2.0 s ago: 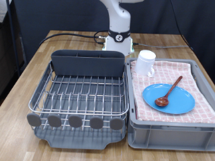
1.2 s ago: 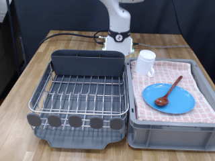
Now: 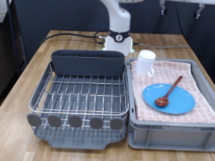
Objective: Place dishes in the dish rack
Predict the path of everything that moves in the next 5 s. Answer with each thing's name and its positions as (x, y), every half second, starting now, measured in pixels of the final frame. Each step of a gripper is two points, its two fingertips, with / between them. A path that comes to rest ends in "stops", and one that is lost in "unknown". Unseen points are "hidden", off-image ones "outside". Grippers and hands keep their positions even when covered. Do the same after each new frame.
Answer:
brown wooden spoon: (169, 92) (169, 92) (169, 92) (169, 92) (169, 92) (169, 92) (169, 92) (169, 92) (169, 92) (170, 90) (172, 85)
gripper: (166, 15)/(192, 18) (170, 29)/(196, 32) (171, 41)/(197, 45) (171, 49)/(196, 53) (173, 64)/(197, 69) (172, 75)/(195, 81) (165, 83)/(187, 89) (160, 87)/(182, 93) (161, 88)/(181, 93) (169, 90)/(173, 91) (171, 87)/(174, 88)

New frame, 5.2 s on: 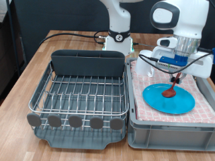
brown wooden spoon: (173, 83) (175, 63) (165, 53) (153, 44) (138, 34) (131, 30) (125, 26) (120, 25) (116, 31) (110, 33) (109, 34)
gripper: (174, 81)/(176, 82) (175, 62)/(178, 63) (171, 49)/(173, 49) (155, 43)/(157, 44) (140, 35)/(141, 36) (129, 27)/(129, 28) (125, 24)/(125, 25) (123, 26)/(123, 27) (118, 32)/(118, 33) (112, 34)/(112, 35) (112, 34)/(112, 35)

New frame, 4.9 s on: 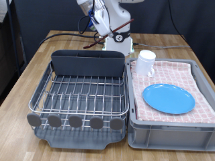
brown wooden spoon: (109, 34) (110, 34) (106, 39) (103, 44) (100, 49) (99, 53) (97, 57) (96, 59) stops
gripper: (112, 35)/(112, 35) (113, 35)/(113, 35) (113, 37)/(113, 38) (107, 44)/(107, 45) (105, 46)/(104, 48) (103, 45)/(102, 53) (103, 42)/(101, 52) (108, 34)/(106, 44) (113, 25)/(110, 34) (109, 23)/(107, 33) (113, 11)/(112, 20)

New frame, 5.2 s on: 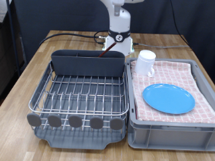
gripper: (117, 6)/(117, 14) (130, 0)/(131, 8) (143, 1)/(149, 8) (144, 5)/(153, 13) (151, 17)/(164, 24) (152, 28)/(165, 36) (150, 35)/(164, 44) (148, 46)/(164, 52) (143, 57)/(159, 62) (143, 60)/(160, 64) (144, 69)/(162, 71)

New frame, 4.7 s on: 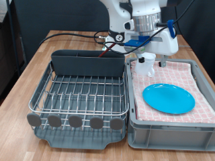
blue plate: (169, 99) (169, 99) (169, 99) (169, 99) (169, 99) (170, 99) (170, 99) (170, 99) (172, 100) (176, 102) (178, 102)
gripper: (143, 63)/(161, 67) (144, 73)/(163, 75) (145, 78)/(163, 80) (145, 83)/(163, 84) (145, 86)/(164, 88) (147, 88)/(165, 90) (145, 89)/(163, 93) (144, 89)/(162, 94) (148, 90)/(167, 91) (153, 93)/(172, 92) (153, 94)/(173, 93)

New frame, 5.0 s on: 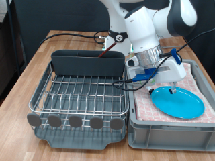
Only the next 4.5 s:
blue plate: (178, 102) (184, 104) (186, 104) (185, 103) (180, 98) (175, 92) (167, 77) (163, 67) (159, 59) (156, 52)
gripper: (153, 94)/(173, 93) (159, 94)/(167, 93) (162, 93)/(163, 93) (160, 92)/(161, 92) (157, 85)/(157, 85) (152, 76)/(152, 76) (146, 60)/(147, 60) (142, 41)/(142, 42) (138, 33)/(139, 33) (137, 29)/(138, 29)

